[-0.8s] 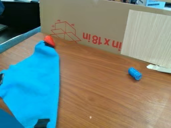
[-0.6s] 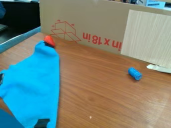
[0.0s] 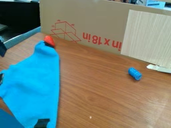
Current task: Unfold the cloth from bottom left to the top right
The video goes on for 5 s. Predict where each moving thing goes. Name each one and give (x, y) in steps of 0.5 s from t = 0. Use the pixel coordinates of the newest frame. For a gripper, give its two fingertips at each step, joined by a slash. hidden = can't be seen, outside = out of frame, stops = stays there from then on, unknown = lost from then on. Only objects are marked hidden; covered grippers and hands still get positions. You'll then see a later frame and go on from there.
blue cloth: (33, 87) (33, 87) (33, 87) (33, 87) (33, 86) (33, 85) (39, 84) (46, 83) (53, 81) (59, 83) (63, 86)
black robot gripper: outside outside (0, 84)/(1, 79) (2, 82)/(5, 79) (3, 78)/(6, 76) (2, 74)/(6, 72) (26, 71)/(30, 69) (56, 67)/(60, 66) (86, 64)/(90, 62) (102, 65)/(107, 64) (107, 68)/(114, 68)

